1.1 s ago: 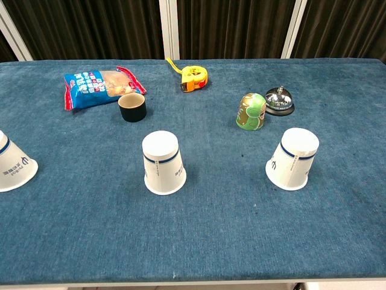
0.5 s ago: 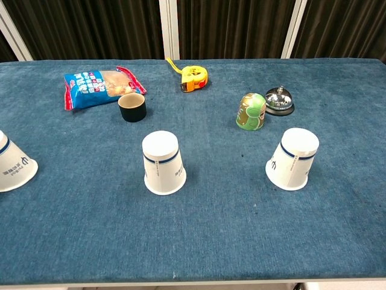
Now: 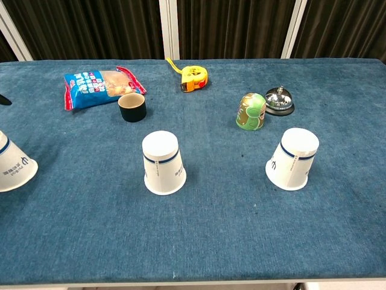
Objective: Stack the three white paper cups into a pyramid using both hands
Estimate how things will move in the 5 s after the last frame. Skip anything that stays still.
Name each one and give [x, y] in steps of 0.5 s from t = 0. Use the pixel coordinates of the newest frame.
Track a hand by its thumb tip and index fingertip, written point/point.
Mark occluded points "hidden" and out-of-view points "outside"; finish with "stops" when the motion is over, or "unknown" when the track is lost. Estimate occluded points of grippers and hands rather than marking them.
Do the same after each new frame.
white paper cup with blue stripe: [8, 161] [9, 160] [22, 153] [68, 146] [107, 152] [119, 158] [120, 162] stops
white paper cup with blue stripe: [293, 159] [293, 159] [293, 159] [293, 159] [293, 159] [293, 159] [293, 159] [293, 159] [293, 159] [284, 146] [230, 85]
left robot hand: [0, 162]/[11, 103] [0, 167]/[6, 125] [7, 155]/[15, 123] [49, 146]/[65, 114] [92, 153]/[108, 121] [107, 161]/[124, 129] [97, 160]/[116, 121] [55, 143]/[77, 93] [6, 138]/[25, 85] [0, 139]/[8, 86] outside
right robot hand: outside outside outside outside outside outside outside [373, 140]/[335, 94] [317, 166]/[279, 129] [299, 148]/[272, 122] [250, 86]/[218, 45]

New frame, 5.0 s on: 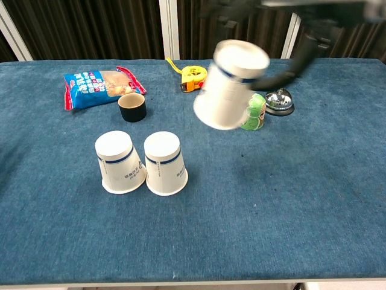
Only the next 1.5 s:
white paper cup with blue stripe: [230, 85] [131, 109] [123, 120] [123, 120]
right robot hand: [250, 86]/[218, 45] [139, 109]/[109, 74] [129, 120]/[99, 89] [159, 83]/[109, 30]

